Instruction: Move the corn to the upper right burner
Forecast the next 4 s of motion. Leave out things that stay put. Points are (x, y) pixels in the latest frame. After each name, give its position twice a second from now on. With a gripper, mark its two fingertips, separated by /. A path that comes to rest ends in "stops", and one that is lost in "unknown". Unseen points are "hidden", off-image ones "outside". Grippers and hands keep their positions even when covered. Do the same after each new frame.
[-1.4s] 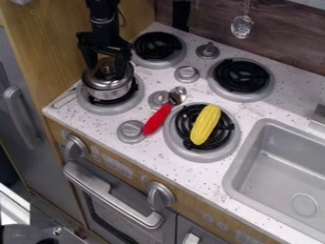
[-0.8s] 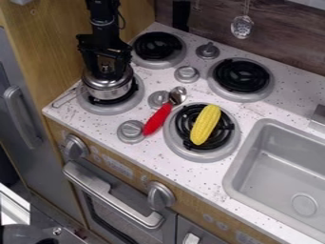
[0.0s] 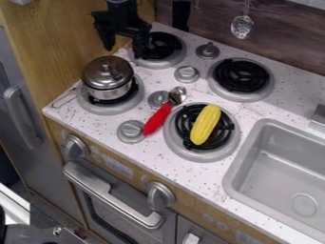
yellow toy corn cob: (205, 124) (205, 124) (203, 124) (199, 123) (197, 122) (200, 106) (215, 86) (220, 87) (219, 87)
black robot gripper: (109, 50)/(138, 58) (142, 83)/(170, 96) (160, 102)/(187, 115) (174, 117)/(200, 128) (183, 126)/(207, 137) (188, 106)/(210, 117) (203, 89)/(223, 100) (208, 90)/(227, 100) (202, 92)/(225, 104)

